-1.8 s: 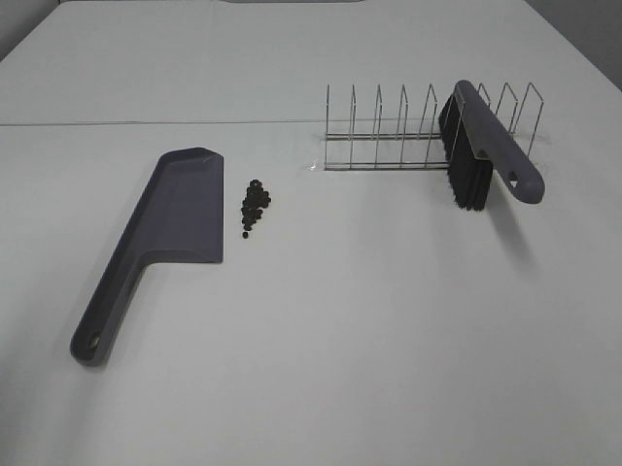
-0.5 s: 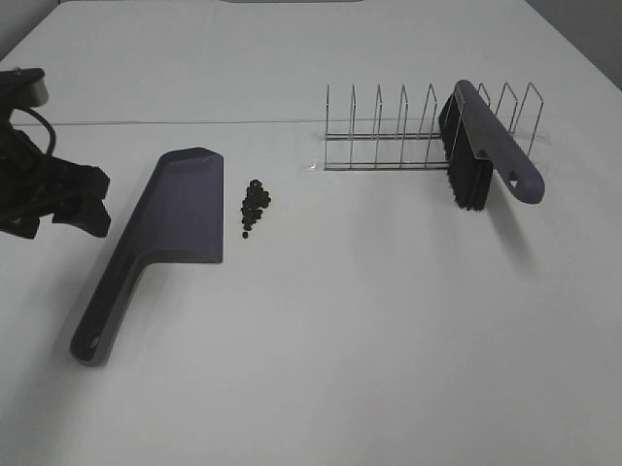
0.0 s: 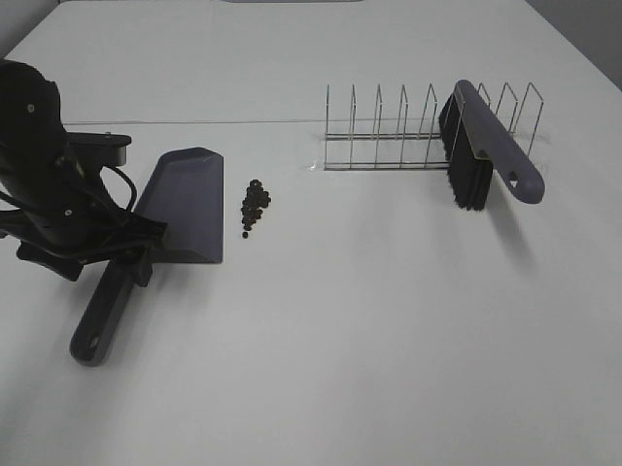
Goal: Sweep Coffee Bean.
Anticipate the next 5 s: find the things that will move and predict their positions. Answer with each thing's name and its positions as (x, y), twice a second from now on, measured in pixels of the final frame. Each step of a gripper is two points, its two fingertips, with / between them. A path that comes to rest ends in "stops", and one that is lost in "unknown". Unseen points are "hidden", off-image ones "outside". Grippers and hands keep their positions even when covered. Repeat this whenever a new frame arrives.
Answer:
dark gray dustpan: (159, 236) (160, 236) (162, 236) (162, 235) (151, 189) (150, 192) stops
left gripper: (74, 280)/(145, 285) (95, 281)/(152, 285) (110, 280)/(145, 284) (111, 278)/(144, 283) (95, 236)/(130, 241) stops
right gripper: outside outside outside outside outside outside (582, 48)/(616, 46) (530, 84)/(574, 83) (477, 120)/(531, 119) (463, 147)/(502, 145) (471, 151)/(499, 147)

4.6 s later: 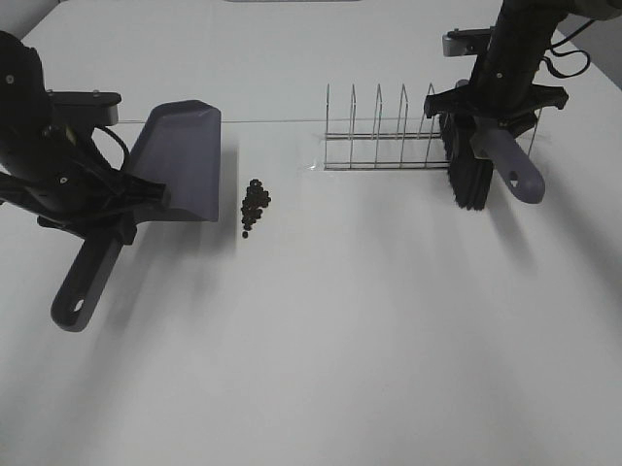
dark gray dustpan: (149, 194) (149, 194) (147, 204) (146, 214) (151, 237) (156, 247) stops
gray brush with black bristles: (482, 149) (490, 143) (501, 109) (511, 73) (470, 153) (401, 203) (326, 208) (260, 196) (249, 119) (375, 9) (562, 68)
pile of coffee beans: (255, 205) (255, 205) (255, 205) (255, 205) (255, 205) (255, 205) (241, 207) (189, 215) (171, 217) stops
left gripper: (93, 239)/(128, 244) (93, 239)/(128, 244) (92, 247)/(127, 252) (90, 256)/(126, 261) (95, 281)/(130, 286) (102, 291)/(136, 296) stops
right gripper: (466, 151)/(497, 149) (472, 151)/(499, 147) (477, 123)/(511, 116) (483, 92)/(522, 84) (441, 168)/(476, 159) (376, 216)/(405, 206) (305, 219)/(333, 209) (239, 204)/(268, 196) (229, 136)/(263, 127) (346, 13)/(383, 8) (537, 88)/(578, 82)

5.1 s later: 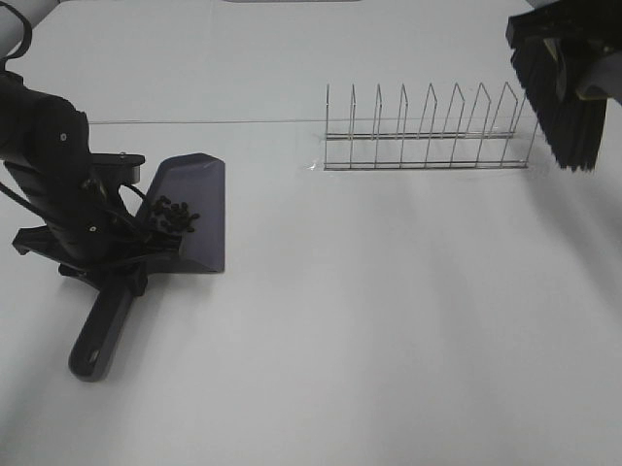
gray brush with black bristles: (588, 78) (567, 106) (546, 135) (526, 161) (517, 158) (517, 155) (526, 173) (526, 182) (522, 178) (516, 162) (506, 151)
right gripper: (564, 100)/(605, 94) (544, 124)/(581, 118) (524, 148)/(558, 142) (505, 171)/(536, 164) (497, 169)/(525, 161) (495, 165)/(525, 159) (502, 186)/(535, 179) (504, 198)/(535, 190) (500, 193)/(530, 185) (494, 173)/(523, 166) (486, 161)/(514, 154)

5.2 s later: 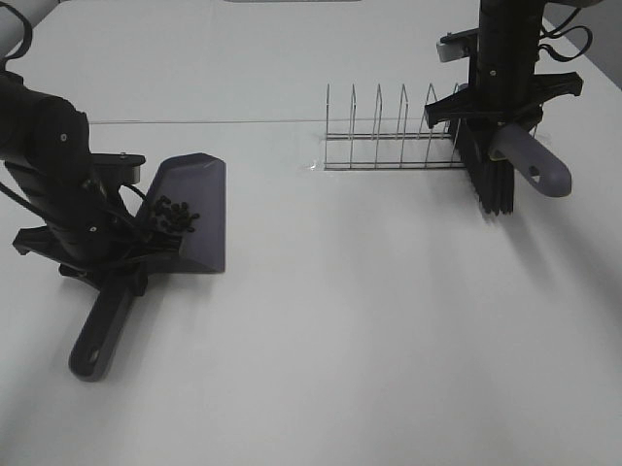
dark gray dustpan: (159, 246) (161, 245) (172, 246) (196, 248) stops
gray brush with black bristles: (502, 149) (491, 150) (484, 150) stops
pile of coffee beans: (171, 217) (172, 217) (183, 218) (206, 221) stops
left gripper: (106, 290)/(140, 295) (107, 289)/(142, 294) (118, 290)/(153, 294) (142, 292)/(179, 297) (124, 272)/(183, 276) (87, 219)/(155, 227) outside outside outside outside outside
right gripper: (482, 160)/(509, 153) (469, 151)/(514, 146) (464, 138)/(526, 132) (470, 120)/(545, 110) (471, 109)/(547, 100) (500, 102)/(575, 97) (562, 148)/(620, 141) outside outside outside outside

